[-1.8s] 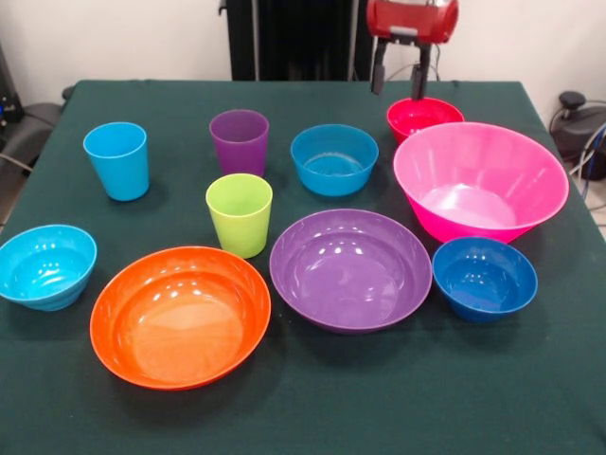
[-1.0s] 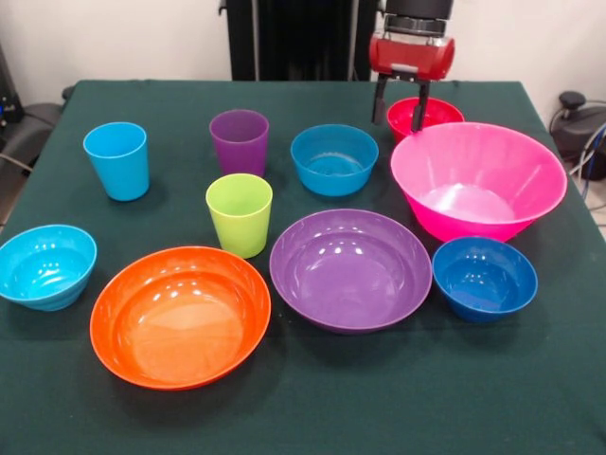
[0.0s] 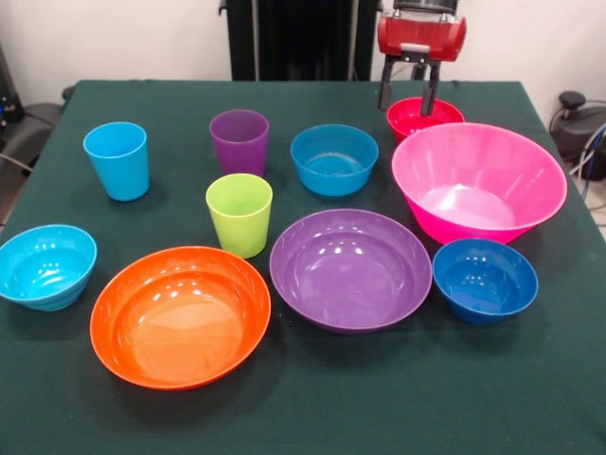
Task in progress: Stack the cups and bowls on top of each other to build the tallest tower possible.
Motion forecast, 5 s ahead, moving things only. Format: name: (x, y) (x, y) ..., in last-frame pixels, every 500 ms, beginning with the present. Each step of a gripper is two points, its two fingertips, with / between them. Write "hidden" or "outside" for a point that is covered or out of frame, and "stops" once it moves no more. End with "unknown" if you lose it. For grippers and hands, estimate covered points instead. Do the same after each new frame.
gripper: (424, 113)/(392, 109) (421, 117)/(390, 113) (407, 124)/(378, 119) (402, 123)/(372, 118) (425, 113)/(394, 110) (432, 108)/(401, 105) (430, 109)/(399, 106) (421, 108)/(391, 104) (410, 92)/(379, 87) (405, 96)/(376, 91) (399, 103)/(372, 97)

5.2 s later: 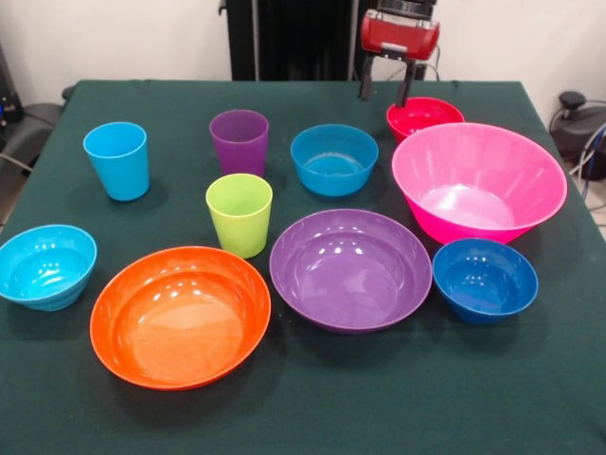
small red bowl: (424, 124) (424, 124) (424, 124) (424, 124) (417, 124) (413, 124) (412, 126) (413, 130) stops
gripper: (398, 105)/(371, 99) (400, 108)/(374, 102) (401, 110)/(374, 103) (397, 113)/(371, 107) (392, 117)/(366, 110) (394, 118)/(368, 111) (399, 118)/(373, 112) (415, 118)/(388, 113) stops

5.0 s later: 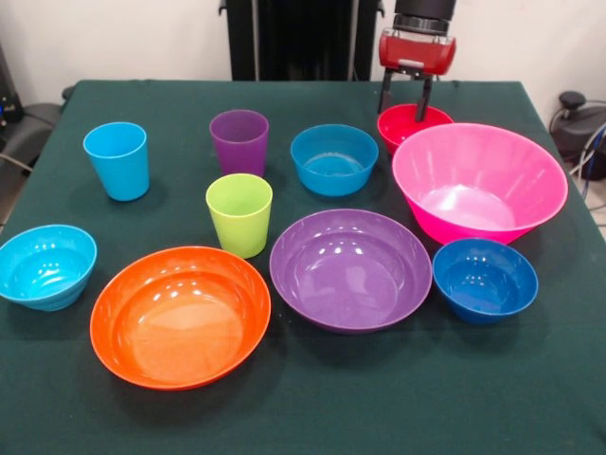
small red bowl: (415, 132) (415, 132) (414, 130) (412, 121) (415, 114) (415, 114) (414, 114) (418, 115) (422, 117) (429, 120) (435, 127)
gripper: (417, 119)/(391, 114) (414, 123)/(387, 117) (409, 127)/(383, 121) (405, 131)/(380, 125) (405, 131)/(380, 125) (405, 131)/(380, 125) (406, 132)/(381, 126) (402, 130)/(388, 127) (403, 131)/(389, 128) (404, 130)/(394, 128) (406, 129)/(400, 127)

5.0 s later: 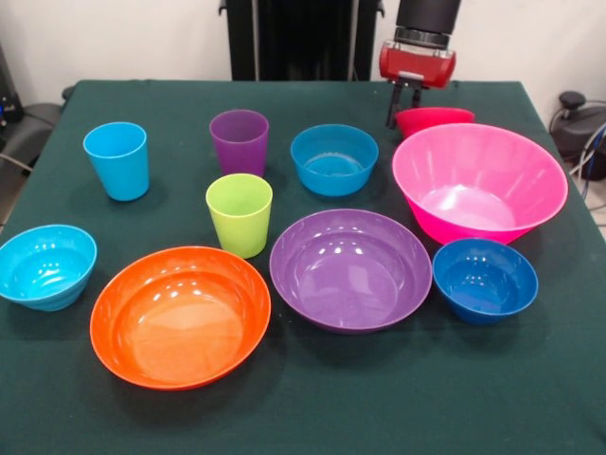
small red bowl: (435, 127) (441, 123) (443, 101) (439, 67) (417, 61) (395, 70) (381, 87) (376, 107) (374, 102) (375, 90) (374, 89)
dark blue bowl: (485, 281) (487, 290) stops
gripper: (405, 129)/(400, 127) (411, 119)/(410, 119) (418, 79)/(418, 79) (414, 44)/(414, 44) (394, 39)/(394, 39) (369, 46)/(369, 46) (359, 62)/(359, 62) (352, 83)/(352, 83) (347, 81)/(347, 81) (346, 66)/(346, 66) (346, 65)/(346, 65)

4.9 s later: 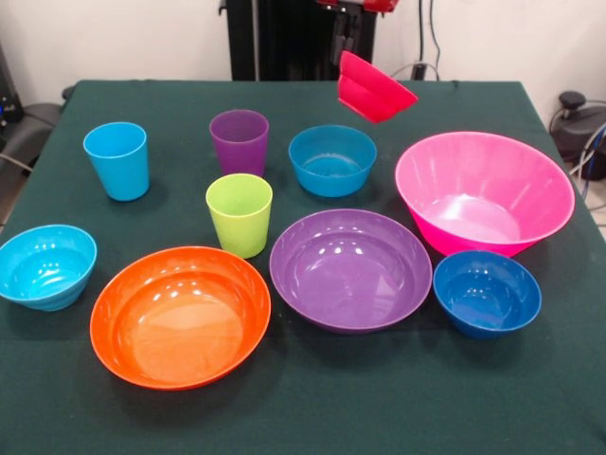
small red bowl: (375, 88) (369, 94) (355, 102) (356, 108) (364, 113) (367, 116) (362, 117) (354, 132) (347, 143) (345, 144) (352, 141)
gripper: (346, 64)/(346, 64) (341, 70)/(341, 70) (325, 79)/(325, 79) (324, 84)/(324, 84) (337, 92)/(337, 92) (337, 93)/(337, 93) (333, 93)/(333, 93) (325, 110)/(325, 110) (318, 119)/(318, 119) (316, 121)/(316, 121) (321, 119)/(321, 119)

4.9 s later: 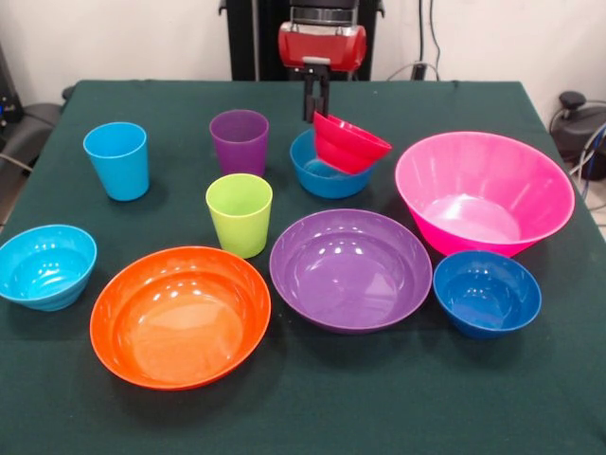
small red bowl: (350, 143) (359, 130) (360, 125) (357, 125) (349, 124) (345, 122) (354, 123) (361, 119) (362, 112) (366, 109) (368, 109)
gripper: (319, 121)/(319, 121) (327, 106)/(327, 106) (327, 101)/(327, 101) (329, 103)/(329, 103) (316, 102)/(316, 102) (313, 100)/(313, 100) (323, 102)/(323, 102) (331, 100)/(331, 100) (330, 91)/(330, 91) (335, 90)/(335, 90) (338, 90)/(338, 90)

